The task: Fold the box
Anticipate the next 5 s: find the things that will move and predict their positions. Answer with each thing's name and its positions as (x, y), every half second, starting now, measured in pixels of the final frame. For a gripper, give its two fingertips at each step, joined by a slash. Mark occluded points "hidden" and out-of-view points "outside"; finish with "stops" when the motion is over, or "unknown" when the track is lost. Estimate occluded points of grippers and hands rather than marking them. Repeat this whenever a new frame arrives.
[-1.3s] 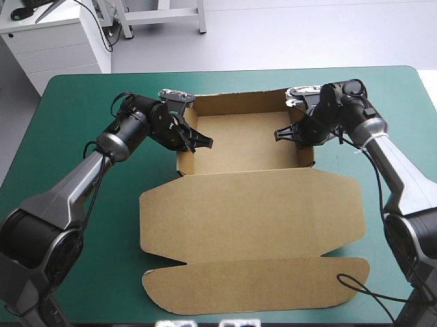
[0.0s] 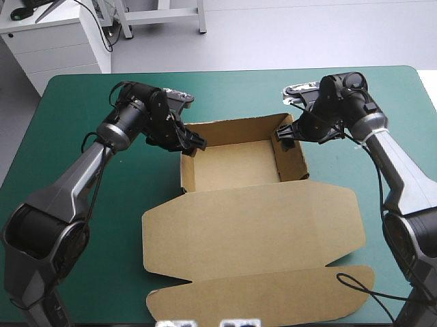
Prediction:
brown cardboard box: (254, 226) (254, 226) (254, 226) (254, 226) (254, 226) (254, 226) (272, 220) (323, 199) (379, 184) (386, 185) (388, 185)
left gripper: (193, 155)/(169, 146) (161, 168)/(144, 147) (130, 182)/(119, 147) (110, 244)/(100, 206) (103, 292)/(89, 257) (104, 294)/(90, 260) (104, 294)/(91, 260) (104, 293)/(92, 258) (105, 291)/(92, 256) (106, 288)/(94, 253) (106, 287)/(94, 251)
right gripper: (287, 148)/(307, 136) (287, 144)/(308, 133) (287, 141)/(309, 130) (287, 140)/(309, 129) (286, 144)/(307, 132) (287, 158)/(305, 150) (301, 150)/(305, 147) (361, 134)/(364, 131) (436, 128)/(436, 126) (432, 132)/(436, 129) (425, 125)/(436, 119)

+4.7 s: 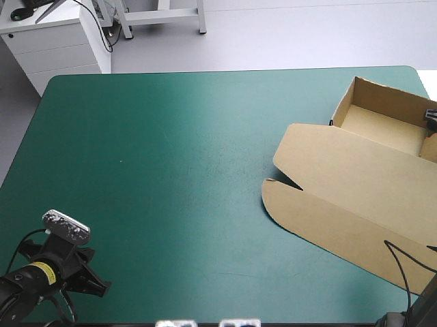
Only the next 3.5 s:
left gripper: (106, 287)/(94, 251) (106, 287)/(94, 251) (107, 286)/(95, 250) (111, 279)/(100, 242) (115, 277)/(105, 239) (121, 285)/(111, 250) (123, 291)/(114, 257) (124, 293)/(115, 261)
right gripper: (429, 135)/(436, 130) (422, 118)/(435, 111) (403, 110)/(420, 99) (342, 159)/(359, 141) (343, 239)/(355, 209) (345, 277)/(356, 239) (343, 286)/(355, 248) (342, 287)/(354, 251)

